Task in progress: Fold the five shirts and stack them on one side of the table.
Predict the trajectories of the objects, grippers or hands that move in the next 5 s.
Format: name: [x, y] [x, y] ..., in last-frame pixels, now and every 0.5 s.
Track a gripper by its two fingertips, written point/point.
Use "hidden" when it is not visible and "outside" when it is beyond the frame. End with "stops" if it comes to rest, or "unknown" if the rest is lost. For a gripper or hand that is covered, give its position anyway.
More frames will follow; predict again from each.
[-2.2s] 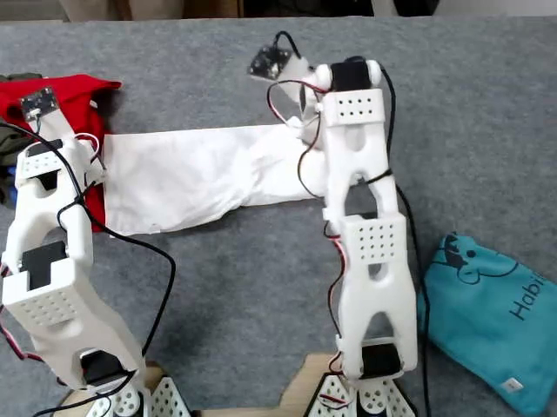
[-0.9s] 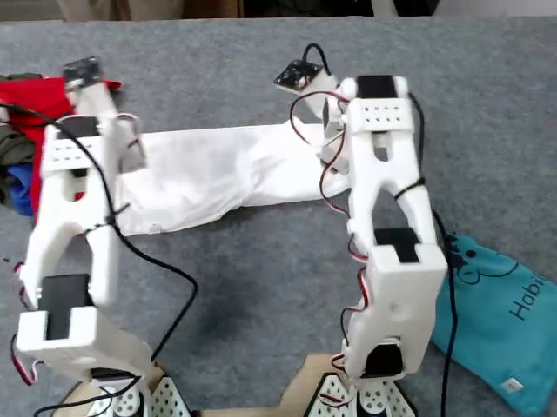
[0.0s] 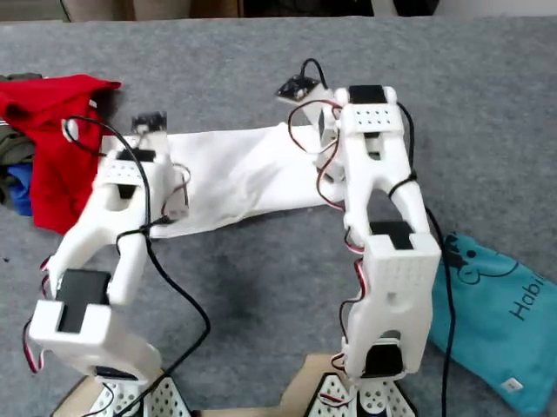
white shirt: [222, 175] [222, 176] [223, 176] [223, 176] [223, 176] [223, 176] [223, 176] [227, 175] [238, 173] [267, 169] [291, 166]
left gripper: [174, 218]/[166, 220] [137, 197]/[116, 202] [117, 184]/[90, 190] [122, 182]/[97, 187] [123, 182]/[100, 185] [124, 182]/[103, 184] [124, 183]/[107, 184] [131, 181]/[125, 182] [175, 166]/[169, 167] [244, 156]/[238, 155] [310, 153]/[304, 152]
right gripper: [332, 179]/[339, 176] [351, 166]/[358, 164] [361, 159]/[369, 157] [360, 159]/[368, 157] [360, 159]/[368, 157] [360, 159]/[368, 157] [360, 159]/[368, 157] [360, 159]/[368, 157] [360, 159]/[368, 157] [394, 153]/[403, 152] [406, 152]/[415, 152]

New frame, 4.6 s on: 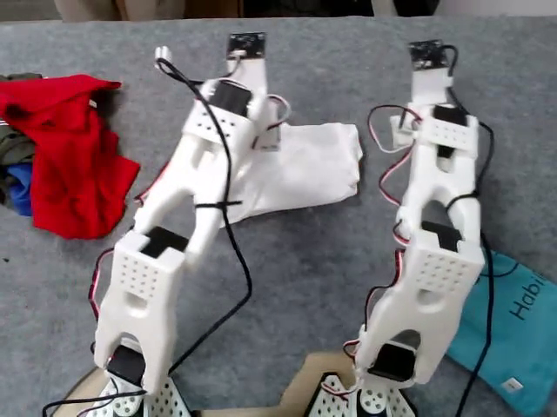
white shirt: [274, 169] [295, 165] [304, 165] [305, 168] [305, 171] [305, 171] [305, 171] [306, 172] [314, 173] [322, 174] [320, 174]
left gripper: [259, 154]/[253, 153] [323, 153]/[317, 151] [355, 164]/[336, 157] [291, 155]/[273, 153] [227, 147]/[209, 149] [193, 150]/[179, 155] stops
right gripper: [403, 151]/[412, 151] [407, 152]/[416, 152] [438, 156]/[446, 159] [416, 154]/[425, 155] [394, 151]/[403, 150] [320, 155]/[328, 152] [297, 155]/[305, 152] [310, 167]/[318, 163] [357, 183]/[364, 181] [398, 182]/[405, 179] [352, 142]/[359, 138]

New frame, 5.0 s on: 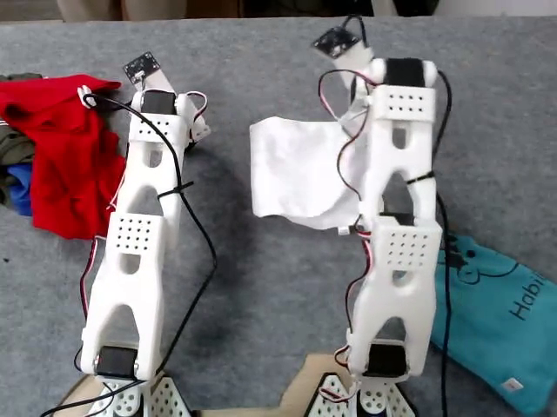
white shirt: [320, 174] [320, 174] [320, 174] [320, 174] [320, 174] [320, 174] [316, 174] [309, 174] [309, 174] [301, 169] [296, 167]
left gripper: [190, 149]/[177, 154] [190, 149]/[177, 154] [221, 148]/[208, 151] [251, 146]/[240, 147] [263, 148]/[252, 148] [261, 152]/[252, 152] [258, 155]/[249, 155] [221, 146]/[211, 149] [265, 137]/[232, 146] [256, 142]/[234, 151] [251, 141]/[227, 150]
right gripper: [352, 142]/[359, 138] [387, 141]/[394, 138] [406, 144]/[413, 144] [424, 148]/[433, 149] [432, 149]/[440, 151] stops

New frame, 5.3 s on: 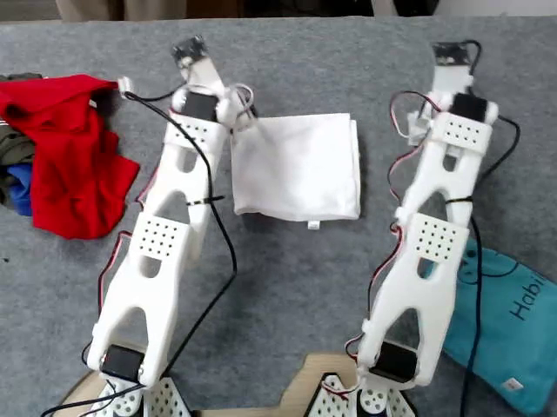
white shirt: [296, 167] [296, 167] [296, 167] [297, 167] [297, 167] [297, 167] [297, 167] [297, 167] [295, 165] [300, 164] [368, 168]
left gripper: [251, 127]/[222, 139] [231, 136]/[214, 143] [224, 139]/[213, 144] [208, 132]/[198, 137] [210, 130]/[194, 136] [230, 133]/[206, 143] [251, 136]/[218, 150] [255, 136]/[220, 151] [250, 139]/[224, 150] [242, 146]/[236, 148] [297, 150]/[291, 152]
right gripper: [419, 149]/[428, 149] [369, 139]/[377, 137] [342, 140]/[351, 138] [342, 134]/[352, 131] [343, 138]/[356, 137] [338, 156]/[356, 160] [333, 174]/[356, 183] [316, 182]/[342, 192] [313, 181]/[336, 189] [331, 183]/[338, 185] [404, 189]/[411, 192]

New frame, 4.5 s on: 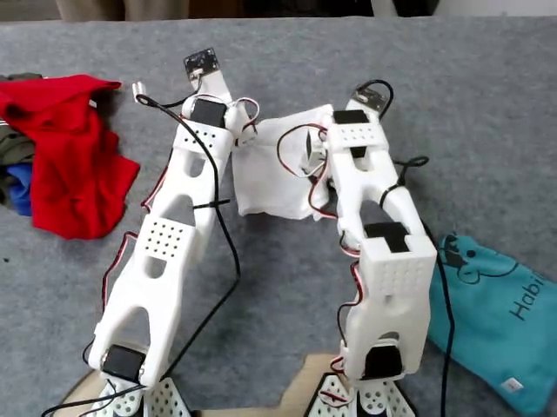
white shirt: [295, 163] [364, 168] [433, 173] [464, 223] [482, 291] [492, 338] [489, 342] stops
left gripper: [238, 146]/[232, 148] [293, 150]/[287, 152] [348, 154]/[342, 156] [399, 179]/[378, 184] [448, 211]/[407, 219] [432, 205]/[387, 213] [255, 141]/[229, 146] [89, 137]/[68, 147] [82, 166]/[61, 176] [93, 175]/[73, 186] [102, 183]/[83, 196]
right gripper: [326, 182]/[333, 185] [399, 189]/[406, 192] [472, 195]/[479, 199] [507, 247]/[513, 256] [528, 315]/[534, 332] [540, 359]/[547, 380] [512, 335]/[521, 351] [443, 285]/[456, 292] [407, 267]/[420, 271] [404, 265]/[417, 268] [399, 263]/[412, 266]

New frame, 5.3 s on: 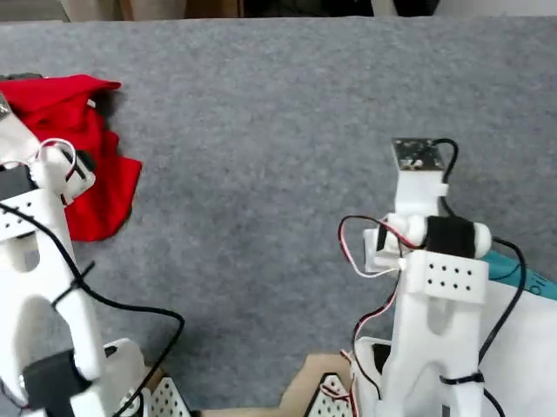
red shirt: [72, 155] [78, 157] [125, 187] [185, 231] [185, 245] [185, 248] [200, 221] [244, 191] [285, 176] stops
left gripper: [95, 184]/[72, 204] [85, 206]/[75, 211] [138, 237]/[131, 240] [171, 270]/[158, 274] [103, 232]/[74, 245] [60, 245]/[30, 262] [53, 252]/[24, 270] [111, 229]/[77, 246] [207, 192]/[165, 206] [249, 182]/[217, 198] [259, 176]/[231, 188]
right gripper: [373, 265]/[386, 267] [371, 256]/[384, 256] [375, 232]/[388, 232] [338, 207]/[354, 205] [233, 209]/[259, 201] [187, 218]/[201, 209] [212, 186]/[219, 181] [272, 161]/[279, 158] [326, 158]/[333, 156] stops

